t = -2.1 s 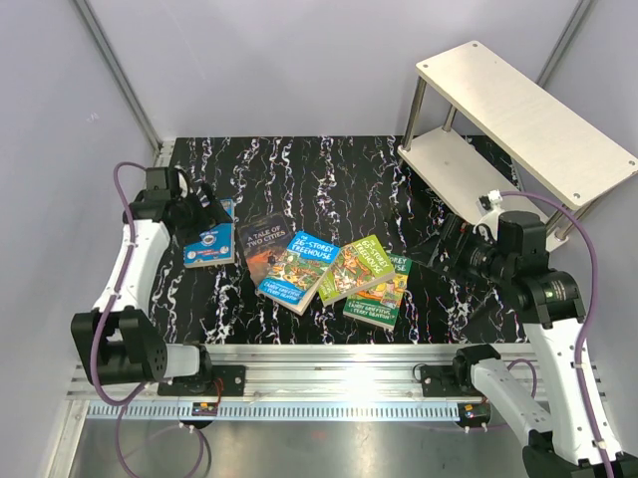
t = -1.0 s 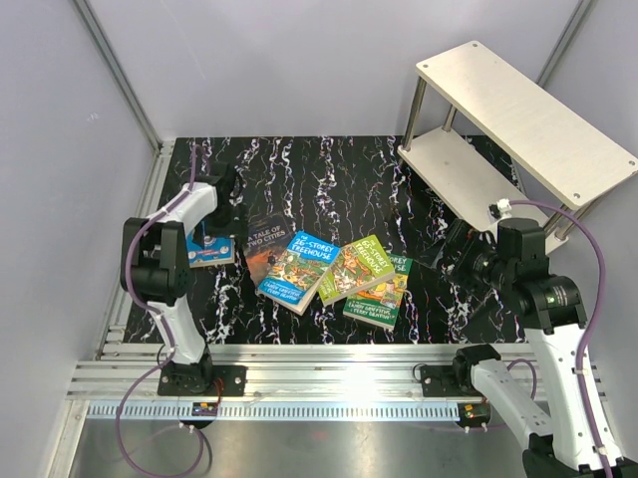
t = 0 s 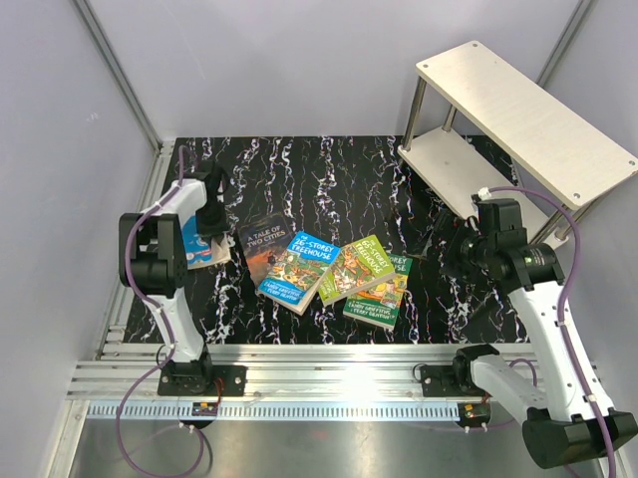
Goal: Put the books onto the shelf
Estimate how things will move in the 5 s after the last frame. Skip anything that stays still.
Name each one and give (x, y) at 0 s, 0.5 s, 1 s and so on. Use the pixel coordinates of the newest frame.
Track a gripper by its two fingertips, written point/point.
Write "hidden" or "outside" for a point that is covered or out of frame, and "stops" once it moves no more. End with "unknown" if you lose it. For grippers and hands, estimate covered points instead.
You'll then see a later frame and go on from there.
blue book with back cover up: (204, 233) (221, 195) (237, 206) (251, 252) (266, 297) (261, 315) (265, 321) (265, 314) (257, 298) (292, 290) (323, 258)
dark Tale of Two Cities book: (269, 249) (271, 249) (272, 249) (272, 249) (272, 249) (272, 249) (275, 246) (275, 241) (270, 236) stops
blue 26-Storey Treehouse book: (298, 272) (298, 272) (298, 272) (298, 272) (298, 272) (298, 272) (306, 269) (300, 254) (279, 233) (273, 229) (273, 226)
lime 65-Storey Treehouse book: (354, 270) (354, 270) (354, 270) (354, 270) (354, 270) (354, 270) (361, 267) (366, 263) stops
robot's left gripper: (216, 246)/(218, 245) (216, 200)/(219, 200) (235, 198)/(238, 198) (260, 272)/(297, 272) (222, 270)/(257, 259) (241, 286)/(270, 276) (263, 293)/(289, 283) (272, 283)/(280, 282) (258, 258)/(268, 256) (283, 255)/(288, 252) (295, 225)/(299, 222)
robot's right gripper: (411, 252)/(440, 269) (406, 252)/(434, 268) (401, 260)/(428, 276) (401, 271)/(426, 288) (402, 279)/(427, 296) (404, 284)/(433, 302) (407, 278)/(436, 296) (408, 277)/(438, 295) (407, 277)/(437, 294) (406, 278)/(435, 295) (386, 259)/(409, 278)

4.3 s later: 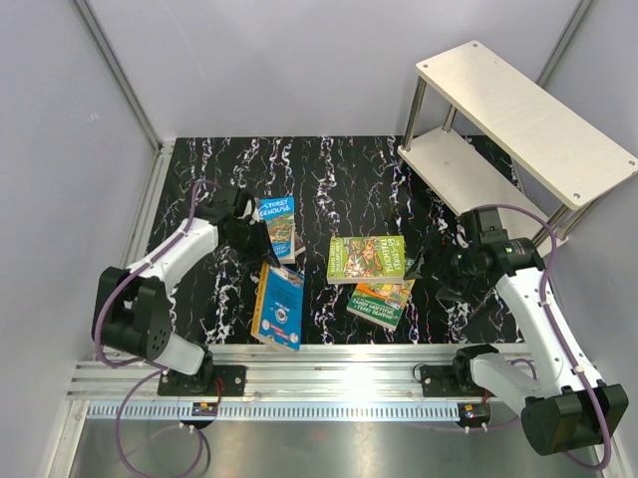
blue book with back cover up: (278, 306) (309, 273) (339, 240) (358, 214) (364, 195) (375, 182) (388, 168) (502, 123) (540, 125) stops
robot's left gripper: (273, 267)/(279, 265) (285, 251)/(290, 249) (313, 185)/(317, 183) (345, 169)/(347, 164) (352, 148)/(353, 142) (347, 148)/(349, 143) (292, 179)/(318, 164) (267, 220)/(296, 207) (267, 232)/(295, 220) (267, 232)/(295, 220) (285, 247)/(311, 236)
robot's right gripper: (406, 277)/(436, 294) (404, 277)/(434, 294) (371, 227)/(386, 247) (362, 211)/(372, 231) (367, 217)/(371, 236) (370, 215)/(370, 219) (391, 191)/(394, 195) (518, 111)/(522, 118) (531, 125)/(532, 134) (534, 123)/(543, 163) (535, 142)/(556, 180)

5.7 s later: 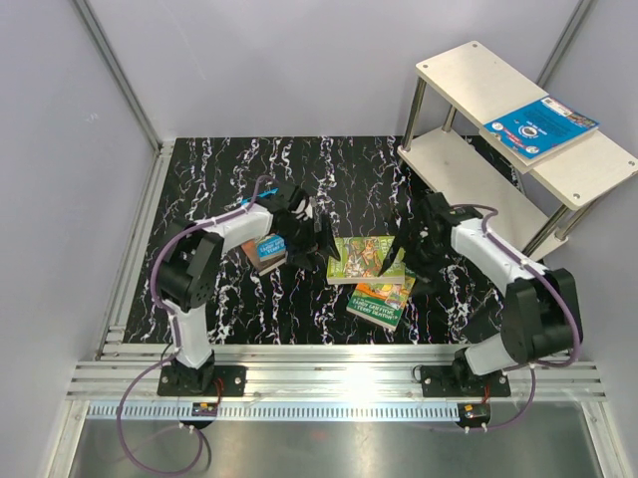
lime 65-Storey Treehouse book: (366, 260) (365, 260) (364, 260) (364, 259) (364, 248) (362, 259) (361, 268) (360, 273) (369, 272) (386, 223) (404, 175)
robot's left gripper: (313, 268)/(340, 258) (321, 263)/(347, 253) (328, 261)/(354, 250) (330, 262)/(355, 251) (324, 241)/(347, 234) (345, 200)/(356, 201) (366, 238)/(368, 236) (358, 252)/(360, 254) (374, 256)/(377, 258) (411, 129)/(411, 128) (408, 139)/(405, 136)
robot's right gripper: (380, 274)/(409, 293) (382, 265)/(411, 280) (376, 262)/(403, 278) (387, 270)/(391, 272) (389, 243)/(393, 246) (392, 265)/(396, 267) (389, 269)/(393, 271) (391, 274)/(394, 276) (396, 271)/(419, 281) (437, 257)/(462, 266) (417, 218)/(442, 230)

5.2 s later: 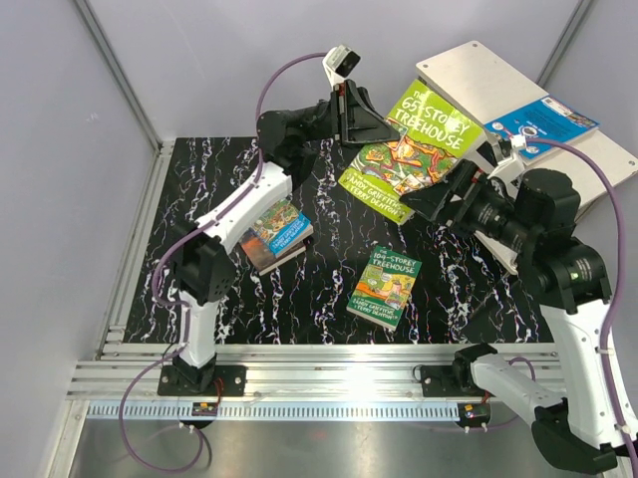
lime 65-Storey Treehouse book: (412, 151) (416, 158) (420, 164) (514, 113) (569, 104) (560, 121) (552, 134) (559, 137) (562, 138) (554, 132) (544, 125)
robot's left gripper: (403, 133)/(399, 131) (401, 149)/(397, 146) (408, 159)/(406, 154) (342, 194)/(353, 185) (322, 227)/(338, 222) (321, 226)/(337, 223) (323, 229)/(339, 226) (328, 234)/(343, 228) (334, 229)/(349, 222) (338, 227)/(353, 220) (339, 227)/(354, 219)
robot's right gripper: (404, 196)/(426, 208) (404, 187)/(420, 196) (414, 183)/(419, 186) (538, 90)/(544, 99) (582, 94)/(580, 104) (565, 114)/(563, 125) (560, 115)/(557, 148) (568, 123)/(575, 161) (578, 132)/(588, 164) (576, 142)/(580, 154) (560, 118)/(570, 147)

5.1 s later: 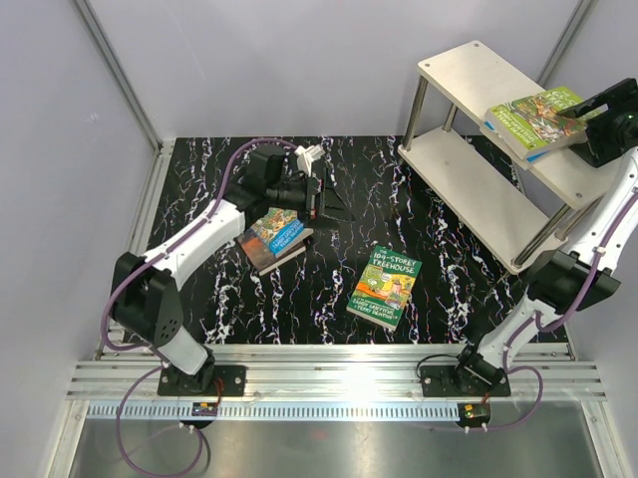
green 104-Storey Treehouse book: (384, 288) (384, 288) (384, 288) (384, 288) (384, 288) (382, 279) (378, 277) (376, 280) (363, 285) (361, 260) (363, 226)
robot's left gripper: (340, 226)/(355, 218) (335, 232)/(353, 224) (328, 253)/(352, 249) (333, 281)/(360, 277) (346, 285)/(372, 279) (356, 294)/(382, 288) (356, 299)/(381, 292) (344, 297)/(367, 286) (339, 285)/(358, 273) (347, 269)/(351, 266) (351, 219)/(355, 215)
robot's right gripper: (561, 115)/(573, 147) (557, 147)/(577, 185) (443, 246)/(461, 277) (411, 284)/(433, 311) (397, 289)/(418, 315) (388, 276)/(406, 295) (389, 270)/(395, 276) (392, 282)/(394, 284) (379, 274)/(381, 277) (371, 278)/(374, 282) (369, 256)/(393, 279)

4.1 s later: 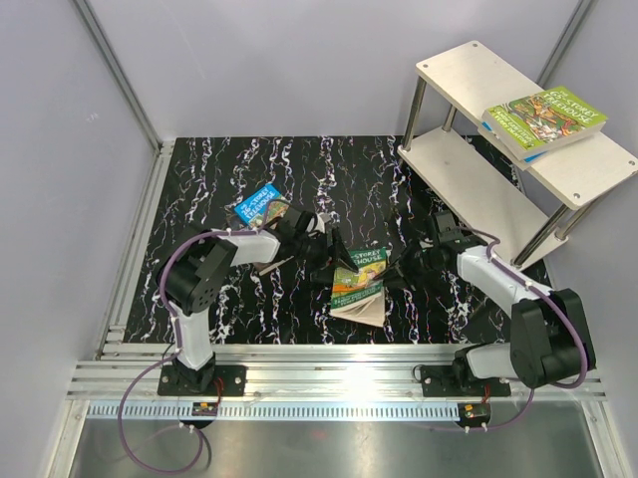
green 104-Storey Treehouse book: (359, 286) (361, 252) (363, 217) (367, 185) (369, 158) (370, 140) (368, 133) (367, 128) (368, 127) (368, 122) (369, 134)
robot's left gripper: (342, 281)/(358, 270) (349, 264)/(353, 262) (351, 211)/(354, 206) (354, 175)/(354, 169) (352, 155)/(351, 149) (352, 133)/(350, 126) (350, 115)/(348, 107) (351, 123)/(348, 116) (351, 121)/(349, 114) (349, 108)/(346, 101) (350, 122)/(347, 115)
robot's right gripper: (375, 280)/(377, 283) (365, 264)/(382, 289) (369, 253)/(393, 275) (368, 210)/(384, 233) (374, 193)/(385, 213) (384, 180)/(393, 195) (412, 166)/(436, 178) (405, 127)/(416, 143) (410, 107)/(414, 131) (408, 132)/(414, 154) (428, 102)/(403, 129)

